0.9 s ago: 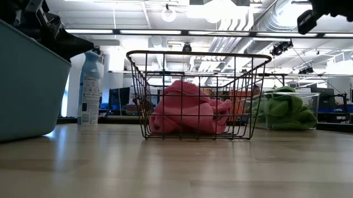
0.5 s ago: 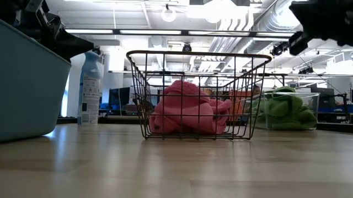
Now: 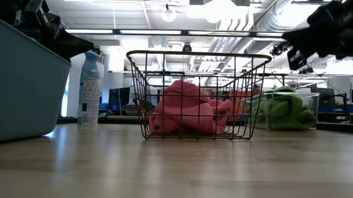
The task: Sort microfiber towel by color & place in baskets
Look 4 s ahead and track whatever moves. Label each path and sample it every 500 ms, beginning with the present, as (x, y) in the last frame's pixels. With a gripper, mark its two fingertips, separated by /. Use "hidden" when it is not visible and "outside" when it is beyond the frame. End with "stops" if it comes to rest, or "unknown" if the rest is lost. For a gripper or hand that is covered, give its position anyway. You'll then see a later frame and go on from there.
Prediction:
robot's right gripper: (284, 31)/(284, 31) (283, 44)/(283, 44) stops

